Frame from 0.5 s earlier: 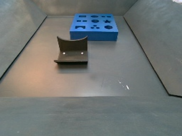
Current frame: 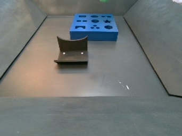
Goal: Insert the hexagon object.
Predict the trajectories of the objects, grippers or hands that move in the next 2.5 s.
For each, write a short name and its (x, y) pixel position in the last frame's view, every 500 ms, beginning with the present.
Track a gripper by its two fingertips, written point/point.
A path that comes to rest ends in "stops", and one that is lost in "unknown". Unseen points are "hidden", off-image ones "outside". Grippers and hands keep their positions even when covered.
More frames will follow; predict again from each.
green hexagonal peg: (104, 0) (107, 6) (109, 14) (110, 17) (111, 19) (112, 22)
robot gripper: outside (103, 3)/(113, 5) (104, 10)/(114, 12) (105, 13)/(115, 15) (106, 16)/(116, 18) (108, 20)/(117, 23)

